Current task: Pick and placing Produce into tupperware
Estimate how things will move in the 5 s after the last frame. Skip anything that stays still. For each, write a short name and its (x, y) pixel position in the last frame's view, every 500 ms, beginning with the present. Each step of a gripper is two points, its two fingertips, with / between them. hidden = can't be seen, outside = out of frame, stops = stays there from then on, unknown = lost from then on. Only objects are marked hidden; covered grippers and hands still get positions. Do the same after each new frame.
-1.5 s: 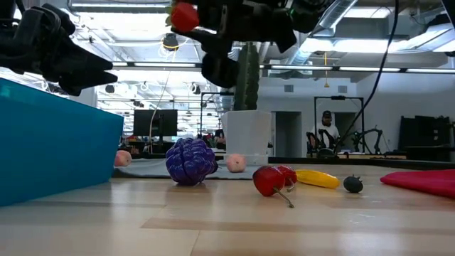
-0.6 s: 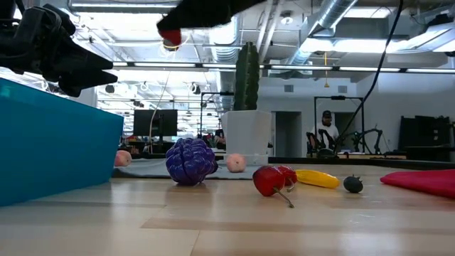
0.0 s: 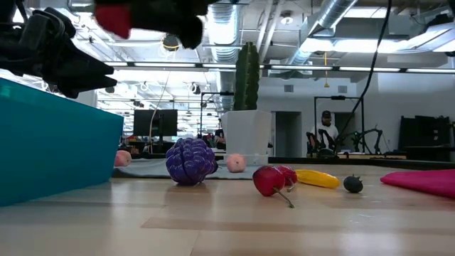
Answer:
robot's left gripper: (117, 82)/(114, 73) (116, 84)/(113, 76) (116, 84)/(113, 75) (116, 84)/(113, 75) (116, 84)/(113, 75) (116, 84)/(112, 75) (115, 84)/(110, 73) (118, 66)/(111, 50) (119, 68)/(115, 50) (144, 55)/(140, 37) (193, 69)/(192, 54)
robot's right gripper: (93, 1)/(106, 23) (1, 40)/(32, 66) outside/(12, 92) outside outside outside outside (338, 3)/(324, 36) (307, 60)/(301, 81) (292, 54)/(283, 78) (363, 46)/(339, 71)

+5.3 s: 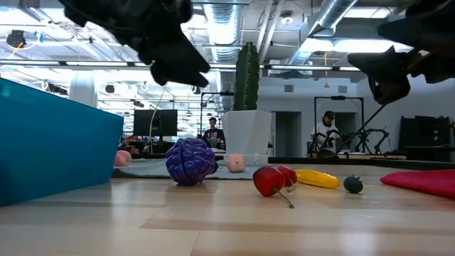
purple toy blackberry: (191, 162) (191, 162) (191, 162) (191, 162) (191, 162) (191, 162) (191, 162) (191, 162) (191, 162) (191, 162) (208, 167)
blue plastic tub: (57, 143) (57, 143) (57, 143) (57, 143) (57, 143) (57, 143) (57, 143) (57, 143) (57, 143) (57, 143) (54, 131)
robot's left gripper: (211, 85)/(213, 73) (222, 83)/(224, 70) (216, 83)/(217, 68) (223, 76)/(225, 59) (213, 79)/(210, 59) (193, 88)/(186, 76) (188, 125)/(172, 129) (225, 90)/(237, 73) (181, 116)/(206, 99) (185, 123)/(216, 108) (188, 159)/(225, 143)
robot's right gripper: (377, 32)/(348, 61) (394, 25)/(358, 58) (393, 25)/(357, 59) (393, 25)/(357, 59) (393, 25)/(357, 59) (393, 25)/(357, 59) (392, 23)/(357, 58) (392, 23)/(357, 58) (394, 5)/(356, 45) outside/(366, 40) outside/(400, 33)

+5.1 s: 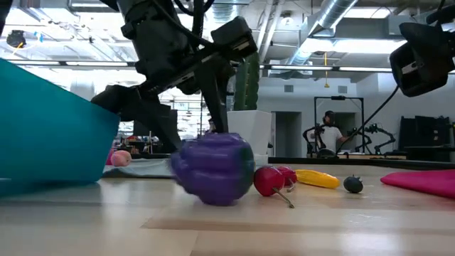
purple toy blackberry: (213, 169) (198, 169) stops
blue plastic tub: (53, 128) (59, 136) (60, 145) (60, 145) (58, 145) (46, 145) stops
robot's left gripper: (188, 159)/(226, 142) (209, 150)/(246, 127) (198, 134)/(232, 115) (133, 130)/(157, 132) (77, 126)/(100, 134) (21, 105)/(40, 121) (68, 110)/(79, 122) (117, 125)/(122, 133) (121, 130)/(126, 135) (123, 136)/(130, 140) (117, 148)/(124, 152)
robot's right gripper: outside/(401, 33) outside/(400, 33) outside/(401, 37) outside/(401, 37) outside/(409, 35) outside/(410, 35) outside/(403, 37) outside/(404, 39) outside/(406, 39) outside/(410, 41) outside/(395, 47)

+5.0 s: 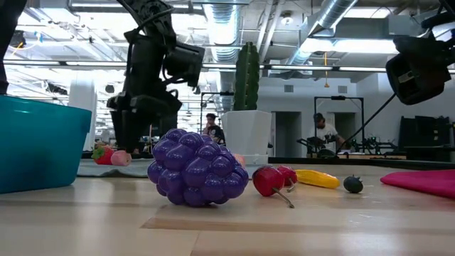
pink toy peach: (122, 159) (122, 159) (120, 158) (118, 156) (181, 65) (156, 4) (142, 3) (127, 2) (87, 8) (41, 17) (3, 39)
robot's left gripper: (117, 148)/(124, 152) (113, 151)/(119, 156) (111, 157)/(115, 160) (108, 153)/(110, 155) (179, 67)/(182, 63) (156, 13)/(154, 4) (109, 16)/(100, 6) (130, 6)/(126, 7) (134, 17)/(133, 23) (89, 14)/(82, 1) outside
robot's right gripper: outside/(395, 47) outside/(395, 47) outside/(396, 47) outside/(395, 48) outside/(395, 54) outside/(394, 51) (438, 22)/(381, 65) (412, 9)/(365, 55) (385, 8)/(347, 52) (402, 12)/(357, 56) (402, 12)/(357, 55)

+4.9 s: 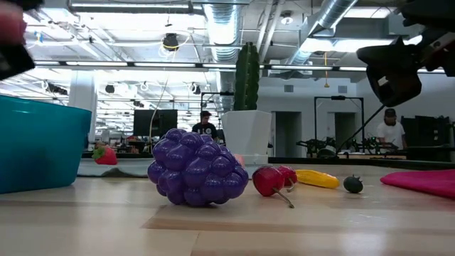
pink toy peach: (4, 24) (0, 96) hidden hidden hidden hidden hidden hidden hidden hidden hidden
robot's left gripper: outside outside (29, 58)/outside outside outside (149, 16)/outside (141, 32)/(124, 11) (141, 42)/(127, 20) (140, 47)/(126, 26) stops
robot's right gripper: (402, 14)/(357, 57) (400, 1)/(355, 48) (387, 5)/(348, 49) outside/(312, 19) (295, 12)/(279, 36) outside/(274, 26) (313, 11)/(296, 49) (308, 79)/(318, 109) (299, 117)/(318, 133) (311, 162)/(329, 165) (315, 169)/(328, 169)

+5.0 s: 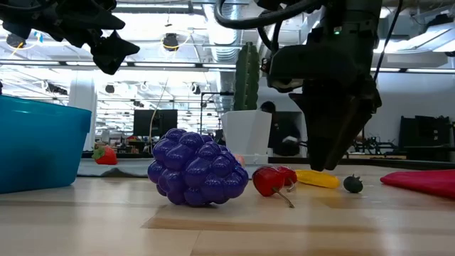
yellow toy banana: (314, 178) (310, 166) (305, 154) (301, 142) (308, 90) (314, 39) (334, 0) hidden hidden (185, 11) (177, 16)
red toy cherry: (284, 177) (280, 178) (275, 178) (270, 178) stops
robot's left gripper: (139, 49)/(126, 28) (138, 52)/(125, 31) (137, 53)/(124, 32) (139, 50)/(126, 29) (140, 48)/(127, 27) (137, 45)/(122, 22) (132, 25)/outside (131, 27)/(113, 2) (129, 39)/(114, 14) (144, 30)/(134, 6) (152, 40)/(145, 16)
robot's right gripper: (315, 169)/(328, 169) (306, 167)/(318, 168) (313, 186)/(321, 184) (298, 144)/(302, 146) (285, 76)/(288, 79) (309, 41)/(308, 48) outside outside outside (192, 4)/(190, 14) (166, 10)/(167, 20)

